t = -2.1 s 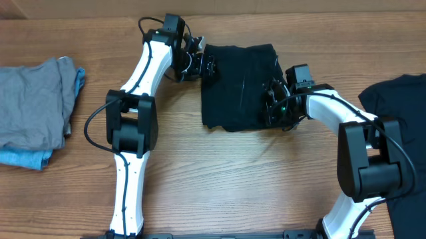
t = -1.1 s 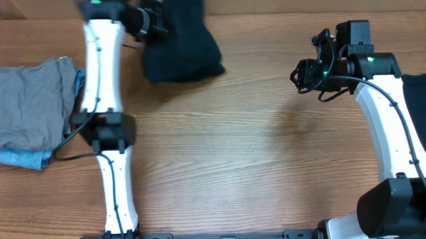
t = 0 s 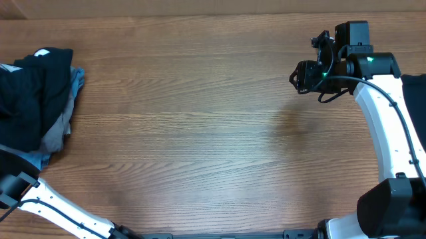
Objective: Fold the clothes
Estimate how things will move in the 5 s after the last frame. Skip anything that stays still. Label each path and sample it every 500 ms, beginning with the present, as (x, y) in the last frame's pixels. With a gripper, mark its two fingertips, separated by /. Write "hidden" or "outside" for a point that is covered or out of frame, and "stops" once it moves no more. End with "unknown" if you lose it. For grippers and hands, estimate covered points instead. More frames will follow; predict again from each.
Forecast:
folded black garment: (29, 99) (32, 99) (32, 99) (38, 101) (42, 102) stops
robot's left gripper: (9, 123)/(11, 118) outside outside (41, 115)/(41, 115) (40, 89)/(40, 89) (57, 71)/(57, 71) (2, 101)/(2, 101) outside outside/(1, 41) stops
robot's right gripper: (291, 80)/(307, 82) (289, 79)/(309, 82) (288, 83)/(308, 86) (288, 83)/(308, 86) (288, 84)/(308, 86) (288, 86)/(308, 88) (286, 86)/(309, 88) (291, 81)/(322, 84) (298, 80)/(330, 83) (300, 78)/(333, 81) (359, 161)/(415, 145)

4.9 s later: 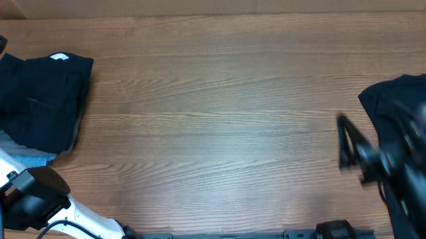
robot's left gripper: outside/(2, 41) outside/(1, 41) outside/(2, 41) outside/(1, 41) outside/(1, 41) outside/(16, 24) (79, 91)/(127, 92) (118, 121)/(153, 123) (105, 137)/(138, 131) (99, 146)/(132, 137) (100, 145)/(136, 138)
robot's right gripper: (340, 114)/(392, 102) (323, 167)/(367, 154) (298, 135)/(335, 125) (291, 140)/(325, 132) stops

